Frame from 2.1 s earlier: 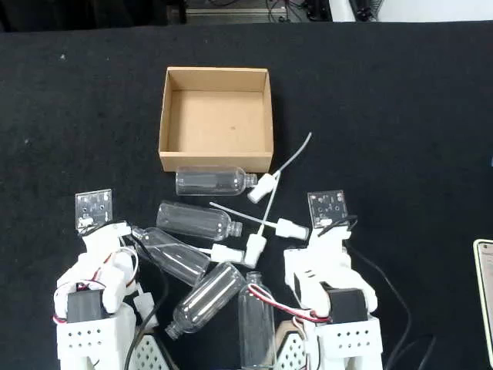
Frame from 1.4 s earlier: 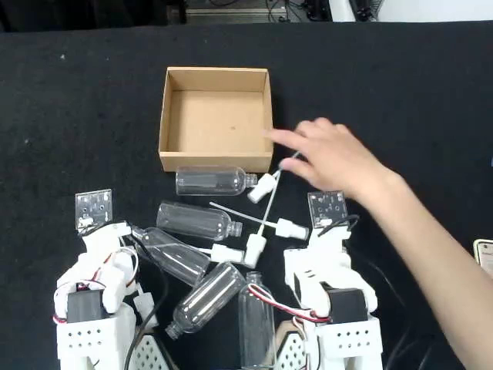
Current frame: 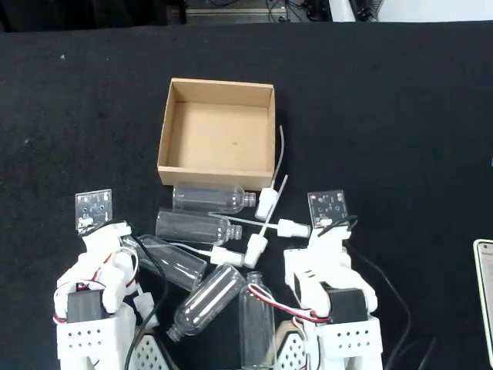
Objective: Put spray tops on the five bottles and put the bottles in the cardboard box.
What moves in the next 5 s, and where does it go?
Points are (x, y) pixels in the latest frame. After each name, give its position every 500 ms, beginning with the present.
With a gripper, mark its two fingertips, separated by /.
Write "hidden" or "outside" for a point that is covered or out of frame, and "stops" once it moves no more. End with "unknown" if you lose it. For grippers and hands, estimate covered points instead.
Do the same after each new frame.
clear plastic bottle: (167, 261) (167, 261) (167, 261) (167, 261) (166, 263) (166, 264) (166, 264) (165, 264) (165, 265) (164, 266) (156, 263)
left gripper: (112, 258)/(123, 256) (112, 258)/(123, 256) (111, 258)/(122, 256) (112, 258)/(124, 256) (93, 246)/(106, 244) (78, 222)/(112, 218) (108, 238)/(146, 226) (122, 247)/(159, 233) (129, 252)/(166, 238) (137, 257)/(173, 242) (130, 252)/(160, 238)

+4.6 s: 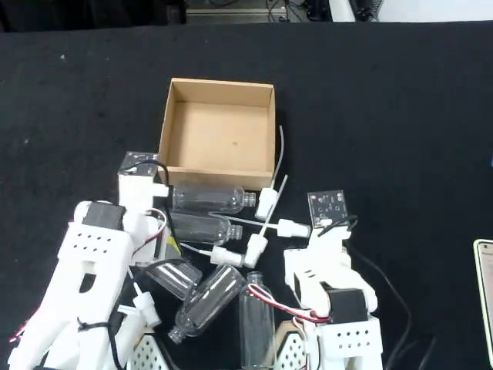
clear plastic bottle: (196, 227) (197, 227) (198, 227) (198, 227) (197, 227) (189, 224) (181, 224) stops
clear plastic bottle: (164, 266) (154, 263) (150, 260) (150, 258) (146, 251) (99, 241) (43, 247) (31, 257) (33, 256) (35, 254) (37, 244)
left gripper: (139, 258)/(174, 243) (128, 251)/(157, 236) (126, 249)/(153, 234) (129, 250)/(158, 236) (129, 243)/(158, 230) (80, 234)/(106, 216) (25, 243)/(48, 218) (23, 254)/(50, 228) (23, 249)/(50, 223) (27, 247)/(54, 224) (30, 236)/(56, 218)

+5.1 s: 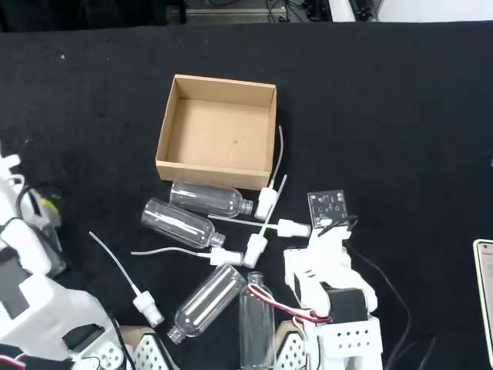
clear plastic bottle: (39, 239) (25, 240) (8, 253) hidden hidden hidden hidden hidden hidden hidden hidden
white spray top with tube: (136, 291) (136, 291) (136, 291) (136, 291) (136, 291) (136, 291) (136, 291) (137, 289) (148, 263) (196, 191) (295, 211)
left gripper: (32, 230)/(59, 212) (17, 228)/(43, 211) (0, 240)/(18, 221) outside outside outside outside outside outside outside outside
right gripper: (310, 258)/(320, 257) (295, 208)/(307, 205) (307, 177)/(318, 173) (208, 225)/(219, 213) (146, 281)/(163, 262) (142, 311)/(163, 292) (140, 313)/(158, 298) (142, 310)/(156, 299) (155, 283)/(169, 271) (202, 211)/(217, 200) (295, 219)/(308, 219)

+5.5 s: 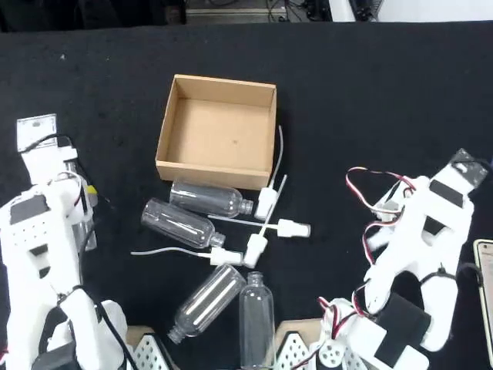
clear plastic bottle: (79, 208) (84, 219) (87, 223) (88, 224) (88, 224) (88, 224) (88, 224) (88, 224) (88, 224) (88, 224) (82, 224)
white spray top with tube: (394, 231) (394, 248) (393, 250) (393, 251) (395, 256) (392, 256) (388, 254) (389, 255) (388, 255) (394, 249) (393, 233)
left gripper: (65, 197)/(95, 190) (69, 205)/(97, 196) (70, 209)/(99, 199) (71, 210)/(99, 200) (71, 210)/(99, 200) (71, 210)/(99, 200) (71, 210)/(100, 201) (71, 210)/(100, 201) (71, 210)/(100, 201) (71, 210)/(100, 201) (66, 209)/(95, 200)
right gripper: (387, 227)/(400, 239) (388, 252)/(399, 244) (386, 254)/(392, 240) (383, 251)/(392, 238) (384, 246)/(399, 237) (381, 243)/(396, 235) (376, 245)/(391, 235) (376, 246)/(390, 235) (375, 247)/(389, 236) (380, 239)/(395, 228) (378, 215)/(396, 207)

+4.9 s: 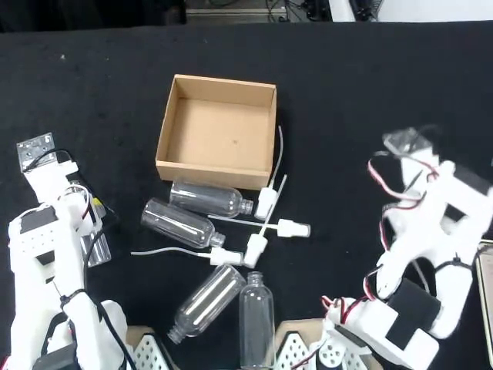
clear plastic bottle: (88, 224) (61, 224) (48, 237) (36, 249) (23, 262) (21, 263) (20, 261) (18, 266) (17, 270) (20, 271) (25, 272)
white spray top with tube: (403, 241) (351, 202) (328, 208) (304, 214) (280, 220) stops
left gripper: (71, 210)/(100, 201) (46, 207)/(75, 197) (38, 228)/(67, 220) (30, 249)/(58, 243) (22, 270)/(49, 265) (19, 270)/(47, 265) (18, 268)/(45, 264) (13, 271)/(40, 271) (8, 274)/(34, 277) (11, 274)/(39, 281) (15, 270)/(42, 281)
right gripper: (387, 227)/(404, 217) (340, 170)/(360, 169) (317, 179)/(337, 177) (293, 189)/(313, 185) (270, 198)/(289, 193) stops

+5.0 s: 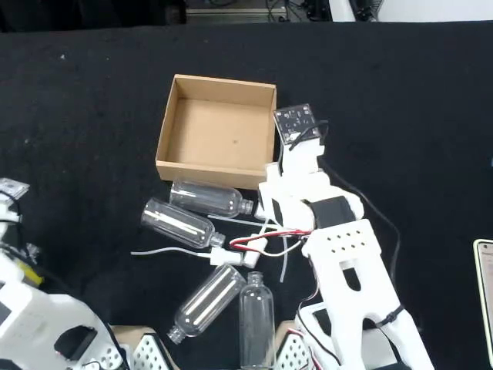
clear plastic bottle: (25, 272) (61, 211) (109, 168) (139, 159) (146, 160) (146, 160) (162, 164) (166, 165) (167, 165) (167, 163) (166, 160)
white spray top with tube: (280, 220) (293, 174) (290, 104) (276, 54) (249, 51) (211, 70) (214, 78) (185, 99) (196, 101) (210, 98) (210, 98)
left gripper: (15, 270)/(42, 281) (52, 198)/(84, 203) (96, 149)/(134, 150) (124, 138)/(164, 141) (134, 137)/(173, 142) (134, 136)/(173, 142) (151, 139)/(190, 147) (156, 140)/(194, 148) (156, 139)/(195, 148) (156, 136)/(195, 145) (153, 133)/(194, 141)
right gripper: (270, 198)/(289, 193) (282, 154)/(305, 151) (280, 85)/(309, 83) (264, 35)/(300, 32) (236, 31)/(274, 27) (199, 50)/(236, 48) (202, 60)/(245, 58) (168, 86)/(205, 74) (179, 88)/(220, 77) (194, 85)/(238, 76) (193, 85)/(238, 76)

